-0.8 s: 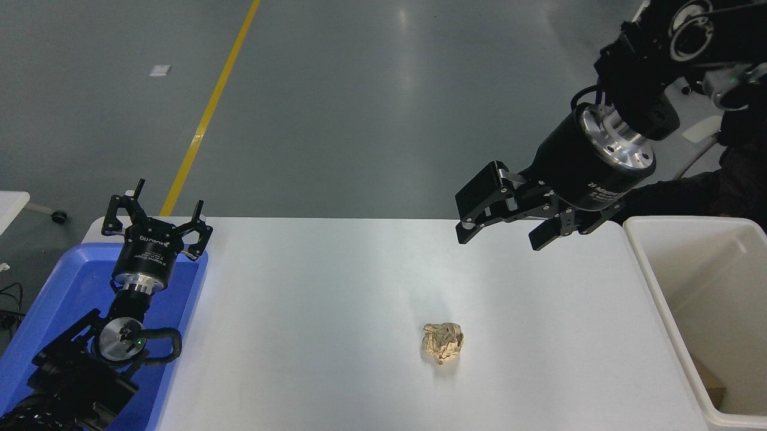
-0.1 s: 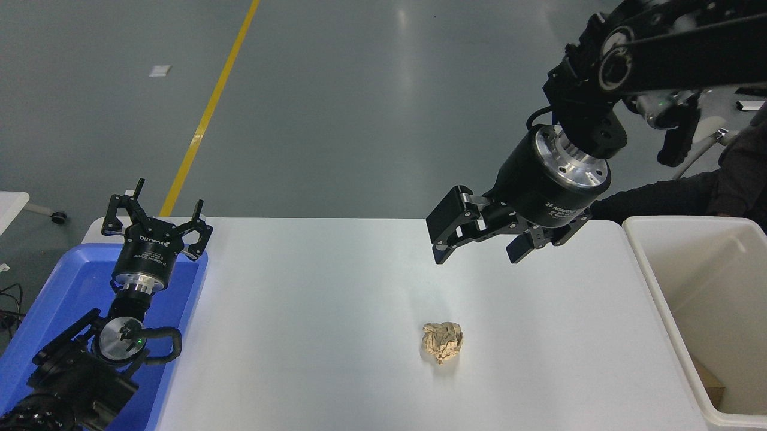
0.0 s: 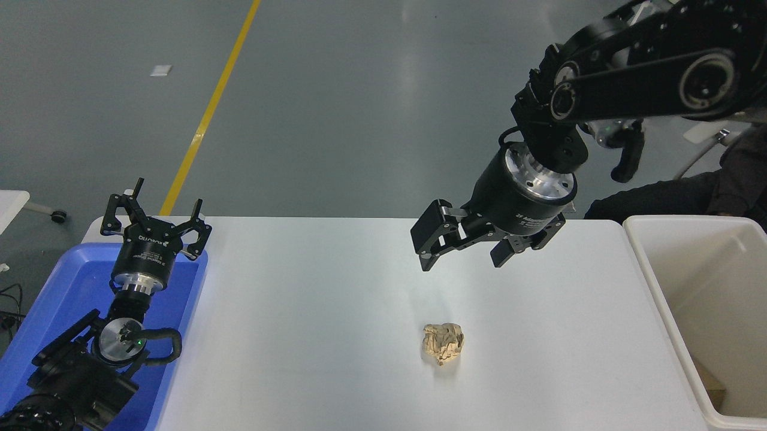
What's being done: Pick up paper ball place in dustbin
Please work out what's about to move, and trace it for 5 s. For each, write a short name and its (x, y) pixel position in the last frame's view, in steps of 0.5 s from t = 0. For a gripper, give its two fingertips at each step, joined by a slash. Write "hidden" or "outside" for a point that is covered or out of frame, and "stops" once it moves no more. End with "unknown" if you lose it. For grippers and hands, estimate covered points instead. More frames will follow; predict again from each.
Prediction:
crumpled brown paper ball: (442, 342) (442, 342) (442, 342) (442, 342) (444, 345) (449, 347) (447, 326) (451, 282) (494, 223) (614, 202) (722, 214)
robot's right gripper: (432, 263)/(498, 261) (417, 263)/(471, 264) (424, 309)/(471, 311) (434, 324)/(478, 327) (440, 331)/(483, 336) (456, 341)/(460, 341) (450, 321)/(450, 321) (464, 257)/(464, 257) (498, 206)/(498, 206) (616, 181)/(616, 181) (749, 199)/(749, 199)

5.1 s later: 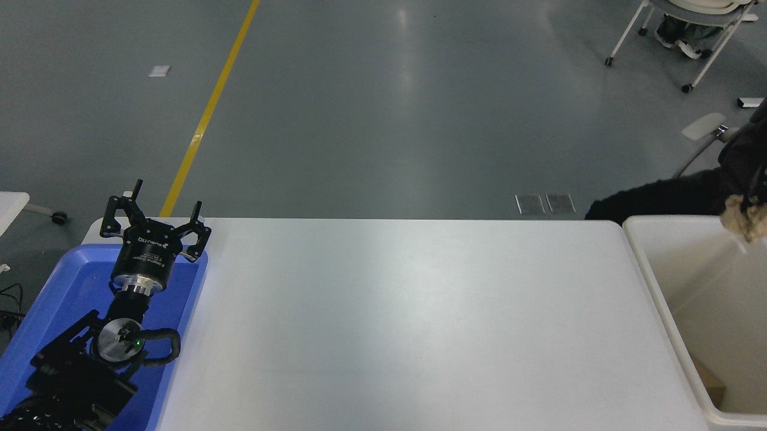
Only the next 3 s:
crumpled brown paper ball: (745, 219) (762, 272) (733, 315) (715, 321) hidden hidden hidden
robot's right gripper: (758, 208)/(758, 208) outside (750, 308)/(750, 308) (715, 298)/(753, 338) (703, 280)/(741, 317) (607, 230)/(652, 252) (526, 244)/(579, 256)

